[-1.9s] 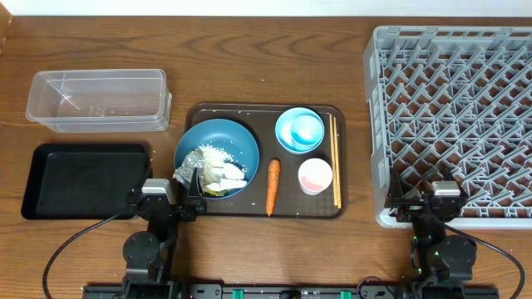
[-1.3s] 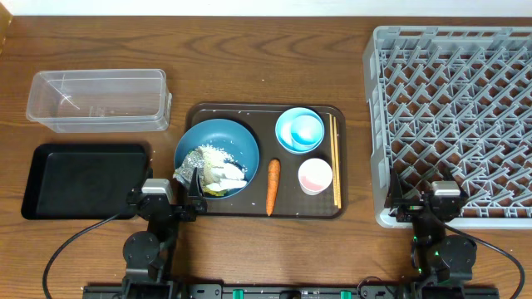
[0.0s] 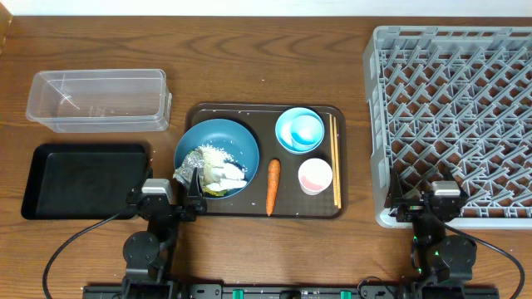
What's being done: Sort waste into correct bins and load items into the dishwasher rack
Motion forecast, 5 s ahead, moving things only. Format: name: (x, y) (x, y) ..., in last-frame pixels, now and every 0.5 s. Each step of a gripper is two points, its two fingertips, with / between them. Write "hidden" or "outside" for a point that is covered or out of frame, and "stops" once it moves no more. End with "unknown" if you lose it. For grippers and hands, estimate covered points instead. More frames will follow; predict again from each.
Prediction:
foil wrapper with yellow label: (197, 174) (197, 174) (197, 174) (197, 174) (198, 174) (199, 174) (200, 174) (204, 173) (210, 171) (201, 153) (162, 100)
robot's left gripper: (153, 170)/(195, 171) (154, 176)/(196, 175) (148, 177)/(193, 175) (150, 183)/(195, 179) (176, 171)/(212, 160) (196, 186)/(224, 175) (202, 194)/(231, 184) (206, 188)/(226, 179) (215, 182)/(215, 182) (199, 165)/(200, 165) (150, 104)/(151, 103)
robot's right gripper: (394, 170)/(441, 169) (393, 171)/(439, 171) (400, 176)/(448, 178) (386, 173)/(430, 175) stops

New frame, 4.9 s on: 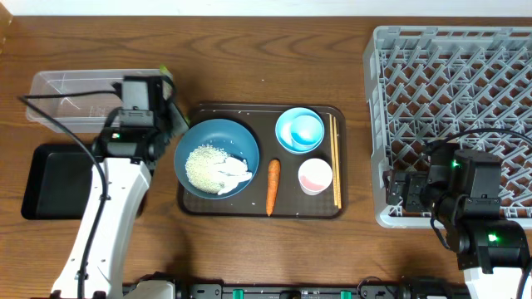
foil wrapper with yellow label: (169, 100) (135, 100) (121, 102) (121, 104) (121, 104) (121, 104) hidden hidden (121, 104) stops
crumpled white napkin: (232, 174) (232, 174) (232, 174) (232, 174) (228, 176) (198, 136) (176, 132) (170, 140) (168, 146) stops
robot's left gripper: (162, 116)/(163, 115) (121, 101)/(129, 95) (170, 147)/(190, 140) (213, 180)/(232, 177) (226, 184)/(227, 183) (185, 128)/(186, 128) (134, 89)/(135, 88) (141, 134)/(157, 124) (152, 148)/(169, 138) (152, 151)/(171, 139) (154, 153)/(172, 142)

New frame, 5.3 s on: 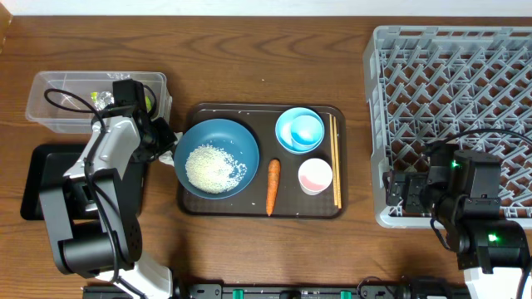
crumpled white napkin: (168, 149) (162, 143) (145, 101) (147, 108) stops
pink cup: (315, 176) (315, 176) (315, 176) (315, 176) (315, 176) (315, 176) (315, 176) (313, 176) (304, 166) (301, 140) (317, 155)
robot's left gripper: (160, 150)/(167, 146) (163, 151)/(164, 151) (138, 108)/(139, 107) (128, 107)/(143, 97) (171, 155)/(189, 147) (210, 161)/(231, 159) (277, 169)/(297, 173) (292, 180)/(301, 181) (288, 162)/(289, 162) (294, 147)/(295, 147) (309, 162)/(309, 162)
robot's right gripper: (385, 175)/(429, 177) (385, 175)/(429, 177) (385, 175)/(429, 176) (385, 175)/(429, 176) (385, 174)/(429, 176) (368, 171)/(403, 172) (372, 172)/(410, 175) (374, 175)/(413, 178) (384, 171)/(427, 177) (340, 183)/(358, 156) (328, 188)/(339, 148)

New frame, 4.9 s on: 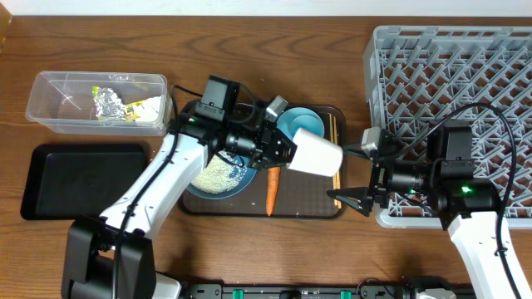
pink cup: (315, 154) (326, 160) (326, 161) (327, 156) (360, 138) (469, 121) (530, 155) (524, 171) stops
robot's left gripper: (306, 159)/(306, 159) (315, 169)/(316, 169) (316, 170)/(316, 169) (314, 169)/(317, 167) (265, 158)/(272, 155) (206, 150)/(216, 147) (202, 151)/(211, 148) (201, 151)/(212, 148) (200, 139)/(219, 134) (257, 121)/(275, 121) (286, 128)/(302, 129)
robot's right gripper: (328, 190)/(339, 150) (327, 179)/(338, 140) (320, 178)/(325, 150) (321, 170)/(328, 148) (357, 148)/(374, 138) (466, 131)/(492, 140) outside (529, 164)/outside (515, 128)/outside (431, 123)/(465, 137) (420, 133)/(455, 145)

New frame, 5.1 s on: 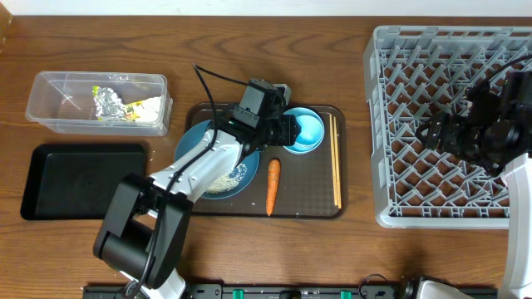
light blue cup: (305, 131) (303, 133) (300, 130) (308, 119) (315, 130) (316, 132) (333, 123) (377, 99) (480, 98) (510, 137) (496, 154)
robot's left gripper: (288, 129)/(299, 129) (287, 136)/(288, 136) (280, 119)/(280, 119) (290, 121)/(290, 120) (295, 129)/(295, 129) (296, 132)/(296, 131) (295, 133)/(297, 130) (281, 139)/(288, 134) (248, 143)/(259, 140) (240, 142)/(252, 140) (240, 142)/(252, 140)
robot's right gripper: (420, 132)/(455, 145) (420, 133)/(455, 145) (417, 130)/(456, 142) (363, 137)/(383, 117) (326, 163)/(333, 122) (318, 160)/(322, 128) (318, 154)/(320, 133) (362, 122)/(376, 111) (480, 111)/(504, 119) (501, 147)/(523, 159) (485, 135)/(522, 160)

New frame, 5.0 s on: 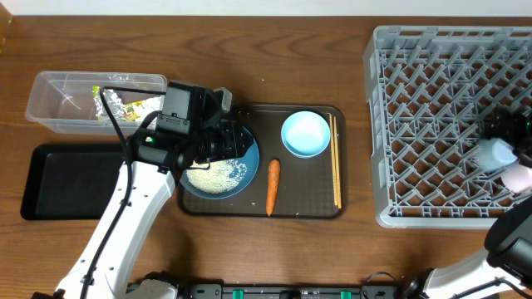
small light blue bowl: (305, 134) (305, 134) (305, 134) (304, 135) (300, 134) (297, 132) (299, 131) (299, 131) (301, 134) (377, 72) hidden
robot's left gripper: (240, 142)/(252, 140) (237, 141)/(249, 139) (189, 163)/(209, 158) (148, 173)/(169, 163) stops
robot's right gripper: (485, 135)/(522, 160) (470, 92)/(500, 111) (330, 101)/(363, 92) (314, 117)/(338, 113) (316, 127)/(316, 127) (342, 97)/(342, 97) (358, 84)/(367, 82) (306, 122)/(334, 115) (316, 133)/(316, 133) (403, 66)/(403, 66) outside

